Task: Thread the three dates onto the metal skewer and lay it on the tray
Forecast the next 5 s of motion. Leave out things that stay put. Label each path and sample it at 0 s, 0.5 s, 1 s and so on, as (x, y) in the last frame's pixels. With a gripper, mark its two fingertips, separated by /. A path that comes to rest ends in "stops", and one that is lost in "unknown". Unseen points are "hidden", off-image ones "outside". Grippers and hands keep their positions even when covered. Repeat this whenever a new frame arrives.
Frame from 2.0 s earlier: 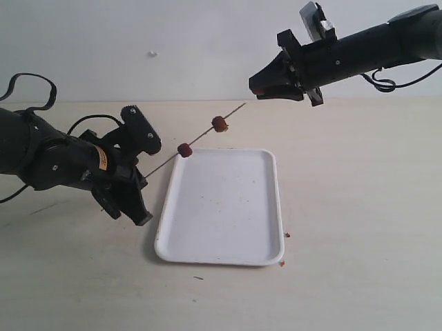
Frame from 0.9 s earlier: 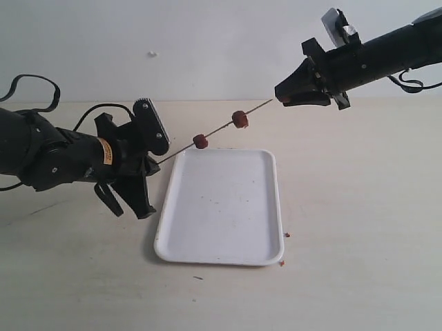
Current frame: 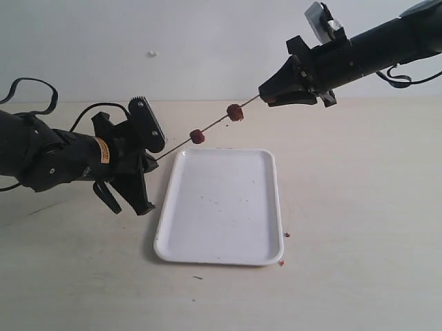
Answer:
thin metal skewer: (184, 143) (184, 144) (190, 150) (187, 150) (187, 151) (186, 152) (194, 150) (203, 144) (202, 141) (202, 136) (212, 139)
dark red date: (197, 137) (196, 137) (202, 146) (199, 146) (199, 146) (199, 147) (208, 145) (217, 139) (215, 136) (215, 130) (225, 130)
dark red date: (235, 112) (233, 112) (242, 125) (240, 125) (239, 126) (239, 127) (249, 126) (259, 121) (256, 115) (256, 109) (263, 104)
dark red date: (270, 99) (272, 94) (274, 96) (287, 103) (284, 107) (276, 110) (280, 111) (289, 106) (286, 101) (283, 95) (281, 91)
robot's left gripper: (154, 165)/(154, 166) (153, 166)/(154, 167) (157, 170)/(157, 172) (152, 169)/(153, 170) (152, 169)/(153, 171) (152, 170)/(153, 171) (163, 165)/(163, 167) (169, 160)/(170, 162) (169, 160)/(169, 161) (170, 155)/(171, 157) (183, 163)/(184, 165)
robot's right gripper: (258, 94)/(266, 103) (260, 89)/(268, 98) (262, 91)/(271, 100) (277, 101)/(286, 108) (267, 106)/(277, 113) (263, 108)/(272, 115) (263, 110)/(273, 117) (261, 109)/(270, 116) (258, 103)/(265, 109) (256, 97)/(264, 104) (256, 94)/(263, 101)

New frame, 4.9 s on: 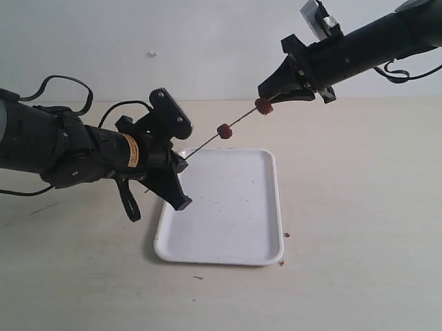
thin metal skewer: (211, 139) (214, 136) (214, 126) (214, 126) (214, 125) (215, 125) (222, 127) (221, 121) (217, 124) (203, 177) (205, 218)
dark red date: (224, 131) (226, 127) (223, 118) (223, 118) (223, 117) (224, 117) (231, 119) (230, 111) (225, 113) (209, 166) (212, 202)
dark red date: (263, 105) (261, 99) (249, 87) (249, 87) (249, 86) (249, 86) (257, 87) (252, 80) (243, 85) (221, 141) (219, 178)
dark red date: (282, 92) (278, 86) (269, 70) (270, 69) (271, 66) (271, 66) (278, 67) (269, 65) (257, 66) (235, 119) (230, 155)
robot's left gripper: (182, 163)/(183, 165) (185, 161)/(186, 162) (187, 158)/(188, 159) (187, 158)/(188, 159) (187, 157)/(188, 158) (187, 157)/(188, 158) (198, 161)/(199, 162) (198, 155)/(199, 156) (199, 153)/(200, 154) (186, 193)/(187, 194) (200, 255)/(201, 255)
robot's right gripper: (256, 95)/(263, 101) (253, 88)/(260, 96) (249, 86)/(263, 102) (250, 64)/(266, 86) (255, 58)/(272, 77) (259, 58)/(273, 73) (260, 58)/(273, 71) (247, 62)/(256, 72) (238, 58)/(253, 75) (266, 64)/(286, 81) (277, 46)/(299, 62)

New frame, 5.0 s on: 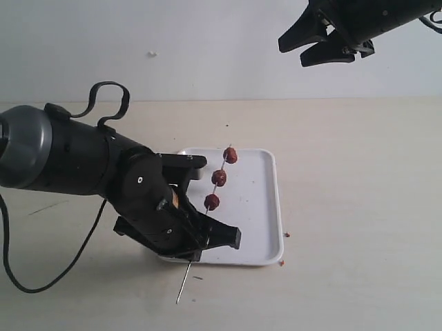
dark red date: (212, 202) (210, 205) (203, 207) stops
dark red date: (219, 178) (214, 183) (211, 185) stops
dark red date: (230, 155) (224, 163) stops
robot's left gripper: (200, 255)/(201, 255) (197, 255)/(218, 258) (177, 234)/(218, 242) (168, 181)/(173, 183) (114, 132)/(115, 132) outside outside outside outside outside outside
robot's right gripper: (277, 46)/(299, 62) (277, 50)/(298, 66) (277, 50)/(298, 66) (290, 47)/(290, 47) (379, 31)/(380, 31) outside outside outside outside stops

